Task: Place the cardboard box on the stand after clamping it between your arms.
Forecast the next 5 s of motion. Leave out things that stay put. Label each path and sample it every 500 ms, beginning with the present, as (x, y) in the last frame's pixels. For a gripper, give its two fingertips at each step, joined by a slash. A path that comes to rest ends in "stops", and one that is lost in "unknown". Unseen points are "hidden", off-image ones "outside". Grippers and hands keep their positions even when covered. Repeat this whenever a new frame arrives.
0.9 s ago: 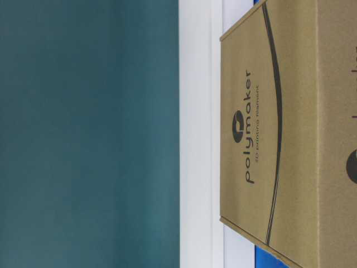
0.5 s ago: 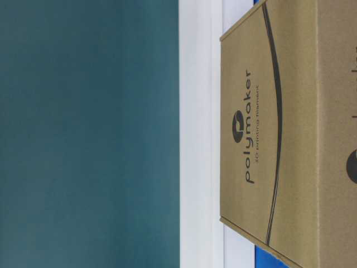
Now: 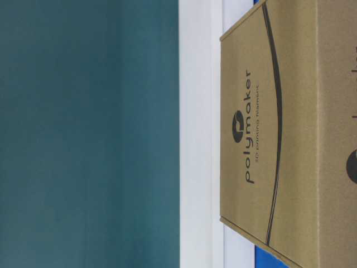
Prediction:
brown cardboard box: (310, 131) (310, 131) (310, 131) (304, 131) (291, 131) (277, 131) (196, 123) (71, 108) (80, 108) (118, 112) (139, 115)
left gripper: outside outside outside (284, 266)/(272, 264) (269, 260)/(254, 254) (255, 255)/(237, 244) (245, 251)/(226, 237) outside outside (132, 238)/(124, 226) (122, 226)/(115, 217)
right gripper: outside outside outside outside outside outside (254, 0)/(240, 10) outside outside (126, 7)/(118, 21) (147, 7)/(138, 30)

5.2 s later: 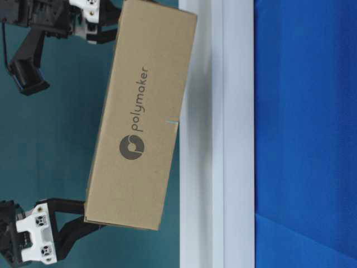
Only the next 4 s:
brown cardboard box: (142, 115) (146, 118) (150, 116) (156, 120) (163, 126) (169, 126) (172, 124) (176, 122) (178, 121)
left gripper: (117, 220)/(110, 212) (118, 206)/(113, 200) (130, 203)/(125, 198) (143, 206)/(138, 201) (152, 210)/(147, 204) (151, 216)/(147, 209) (145, 227)/(141, 221) (139, 237)/(135, 233) (136, 243)/(132, 240)
right gripper: (158, 7)/(150, 35) (169, 19)/(157, 41) (167, 25)/(157, 44) (161, 34)/(153, 48) (158, 42)/(152, 53) (159, 38)/(152, 47) (152, 25)/(144, 34) (145, 13)/(136, 20) (142, 7)/(132, 12)

